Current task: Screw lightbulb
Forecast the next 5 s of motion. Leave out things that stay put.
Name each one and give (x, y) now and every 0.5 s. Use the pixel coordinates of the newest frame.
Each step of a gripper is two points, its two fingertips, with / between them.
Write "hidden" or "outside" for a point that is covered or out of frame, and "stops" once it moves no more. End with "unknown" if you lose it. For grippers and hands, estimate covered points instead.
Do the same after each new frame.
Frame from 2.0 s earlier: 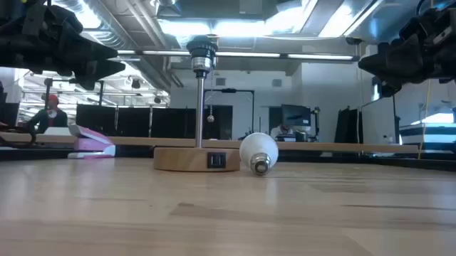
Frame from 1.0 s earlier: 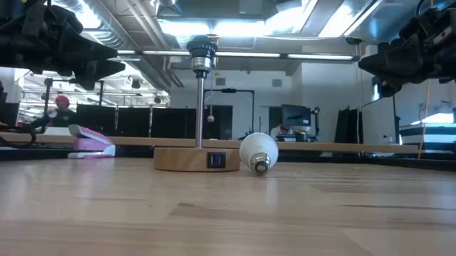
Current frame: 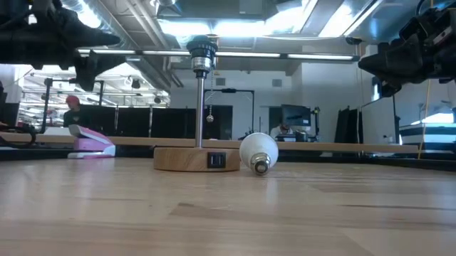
robot's left gripper: (127, 60)/(122, 43) (127, 45)/(125, 27) (150, 3)/outside outside outside (323, 4)/outside (224, 107)/(235, 102) (201, 152)/(202, 152) (191, 161)/(192, 162) (235, 124)/(246, 123) (278, 90)/(306, 66)

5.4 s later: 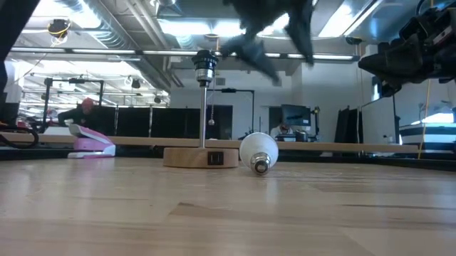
white light bulb: (259, 153) (252, 153) (245, 153) (236, 153) (227, 152) (214, 152) (218, 143) (229, 73) (232, 1) hidden hidden
robot's left gripper: (274, 90)/(305, 79) (242, 142)/(273, 143) (243, 143)/(275, 141) (226, 127)/(262, 124) (208, 151)/(244, 155) (207, 161)/(237, 169) (210, 161)/(233, 169) (251, 81)/(274, 79) outside outside outside
robot's right gripper: (360, 67)/(358, 70) (360, 67)/(358, 70) (360, 68)/(358, 70) (360, 68)/(358, 70) (360, 68)/(358, 70) (360, 67)/(358, 70) (360, 68)/(358, 70) (360, 68)/(358, 70) (360, 68)/(358, 70) (360, 67)/(358, 69) (366, 47)/(363, 51)

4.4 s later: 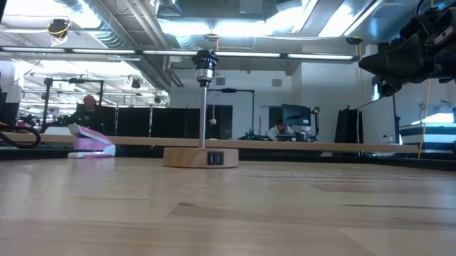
robot's right gripper: (360, 67)/(358, 69) (364, 58)/(361, 61) (371, 1)/(368, 5) outside outside outside outside outside outside outside outside

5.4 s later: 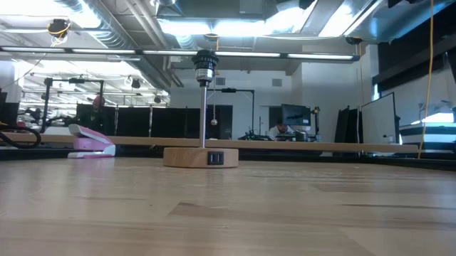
white light bulb: hidden hidden hidden hidden hidden (254, 3) (254, 4) (253, 1) hidden (180, 1) (179, 1)
robot's right gripper: outside outside outside outside outside/(250, 2) (250, 3)/(250, 11) (250, 5)/(250, 13) outside/(256, 6) (254, 48)/(255, 55) (204, 86)/(209, 93) (198, 83)/(204, 89)

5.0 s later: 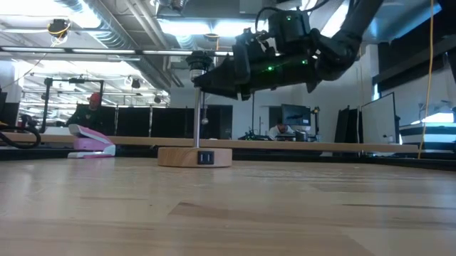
white light bulb: (179, 1) (179, 1) (180, 2) (180, 5) (185, 16) (188, 24) (192, 32) stops
table lamp with wooden base: (197, 113) (197, 113) (195, 112) (194, 112) (192, 113) (188, 113) (183, 112) (181, 112) stops
robot's left gripper: outside outside outside outside (181, 12)/(201, 8) (188, 22)/(207, 19) (188, 27)/(208, 26) (189, 27)/(208, 26) (190, 26)/(209, 25) (188, 28)/(207, 29) (192, 28)/(210, 29)
robot's right gripper: (198, 83)/(204, 89) (191, 85)/(198, 90) (187, 78)/(196, 83) (189, 79)/(194, 82) (190, 82)/(195, 84) (192, 85)/(194, 86) (192, 86)/(194, 87) (182, 92)/(191, 97) (184, 107)/(192, 106) (198, 102)/(207, 101) (198, 117)/(207, 118)

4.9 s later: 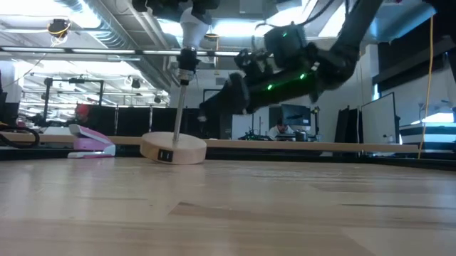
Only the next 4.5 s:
white light bulb: (194, 30) (195, 29) (195, 28) (195, 17) (195, 15) (198, 20) (200, 24) (200, 24) (200, 23) hidden
table lamp with wooden base: (179, 111) (179, 111) (182, 111) (187, 106) (190, 106) (190, 108) (190, 110) (189, 110) (189, 110) (197, 90)
robot's left gripper: (191, 29)/(210, 29) (192, 29)/(211, 29) (192, 26)/(211, 26) (194, 13)/(214, 8) (194, 10)/(213, 6) (197, 19)/(215, 17) (198, 21)/(216, 18) (197, 21)/(215, 19) (198, 20)/(216, 18) outside
robot's right gripper: (203, 108)/(211, 110) (180, 130)/(191, 127) (193, 157)/(203, 154) (207, 156)/(214, 149) (234, 123)/(236, 117) (214, 83)/(218, 87) (190, 67)/(194, 73) (183, 71)/(187, 74) (183, 73)/(187, 76) (189, 45)/(192, 51)

